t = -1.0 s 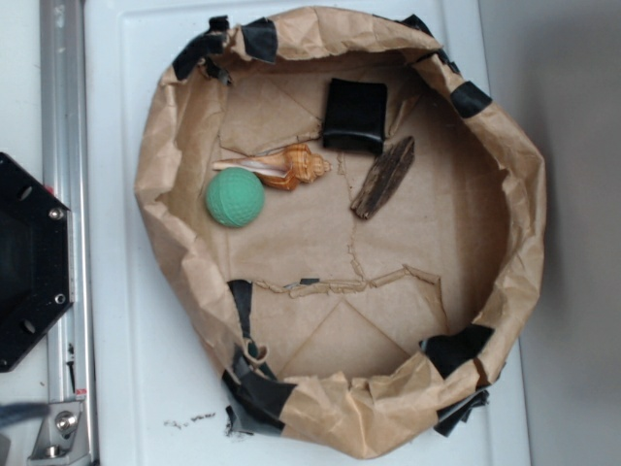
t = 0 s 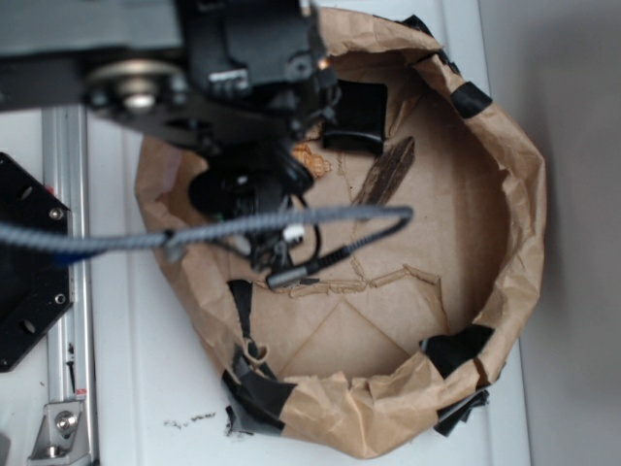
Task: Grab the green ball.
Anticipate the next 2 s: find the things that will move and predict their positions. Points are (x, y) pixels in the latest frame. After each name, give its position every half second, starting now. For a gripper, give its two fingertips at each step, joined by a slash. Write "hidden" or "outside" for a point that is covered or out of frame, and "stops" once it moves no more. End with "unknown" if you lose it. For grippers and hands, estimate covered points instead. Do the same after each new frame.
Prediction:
robot's right gripper: (246, 127)/(282, 239) (243, 112)/(273, 209) (243, 114)/(273, 211) (283, 201)/(302, 290) (249, 186)/(255, 269)

